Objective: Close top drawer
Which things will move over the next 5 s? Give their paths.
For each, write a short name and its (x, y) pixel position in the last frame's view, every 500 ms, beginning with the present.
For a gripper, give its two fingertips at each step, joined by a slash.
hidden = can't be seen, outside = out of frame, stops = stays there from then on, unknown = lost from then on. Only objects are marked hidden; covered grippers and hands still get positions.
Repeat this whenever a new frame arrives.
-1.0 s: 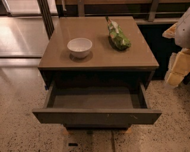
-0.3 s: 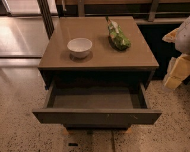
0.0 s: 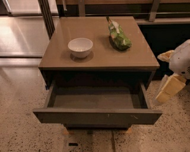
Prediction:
gray top drawer: (97, 103) (97, 103) (97, 103) (97, 103) (97, 103) (97, 103) (97, 103) (97, 100) (97, 98) (97, 96) (97, 94)
robot gripper: (158, 57)/(155, 103) (146, 78)/(137, 108) (141, 83)/(136, 97) (137, 92)/(137, 94) (135, 102)/(134, 105) (129, 112)/(128, 114) (124, 117)/(123, 119) (125, 116)/(124, 118) (126, 114)/(125, 116) (127, 109)/(126, 111) (128, 104)/(127, 106)

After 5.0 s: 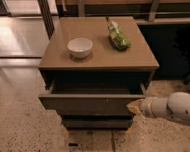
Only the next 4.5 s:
gray top drawer: (97, 94) (97, 91) (97, 88) (97, 87) (97, 85) stops
robot gripper: (128, 104)/(127, 106) (130, 100)/(130, 102) (133, 96)/(133, 97) (134, 91)/(134, 93) (135, 88)/(135, 89) (135, 88)/(135, 89) (134, 88)/(134, 90) (128, 100)/(127, 102) (132, 113)/(131, 115) (131, 110)/(128, 114)

